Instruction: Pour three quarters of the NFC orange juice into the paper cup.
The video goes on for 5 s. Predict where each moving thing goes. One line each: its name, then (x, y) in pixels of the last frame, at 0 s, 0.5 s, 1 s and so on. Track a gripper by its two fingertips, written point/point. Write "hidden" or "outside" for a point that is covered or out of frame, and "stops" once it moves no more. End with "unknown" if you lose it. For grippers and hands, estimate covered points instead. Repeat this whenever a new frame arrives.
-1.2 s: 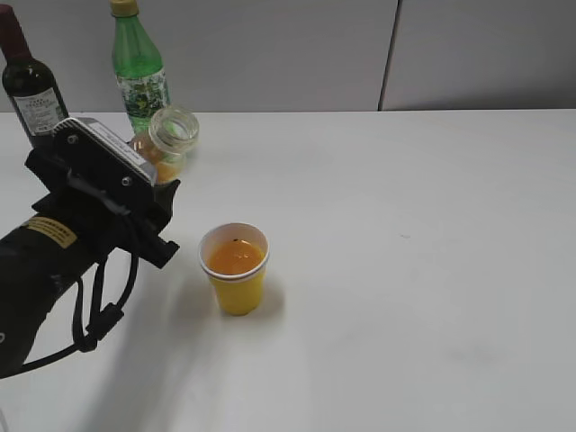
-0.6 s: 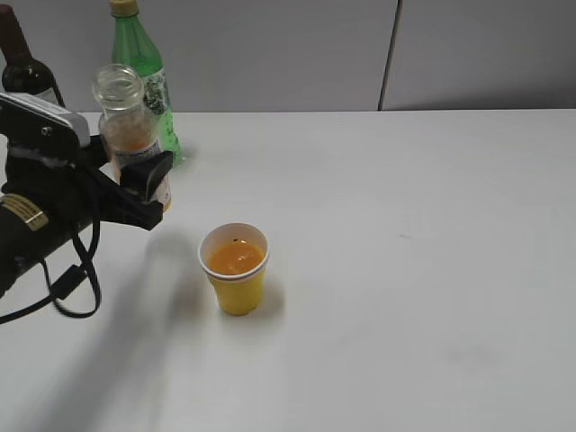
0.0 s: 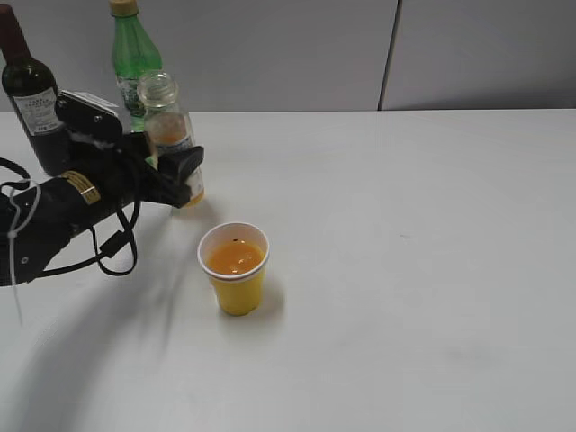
clear orange juice bottle: (173, 141) (200, 138) (214, 139) stops
robot's left gripper: (153, 138)/(186, 150) (182, 135)/(212, 146) (194, 138)/(224, 148) (188, 133)/(227, 147) (163, 123)/(207, 137) (93, 96)/(145, 109) (14, 85)/(72, 95) outside/(21, 87) outside outside outside

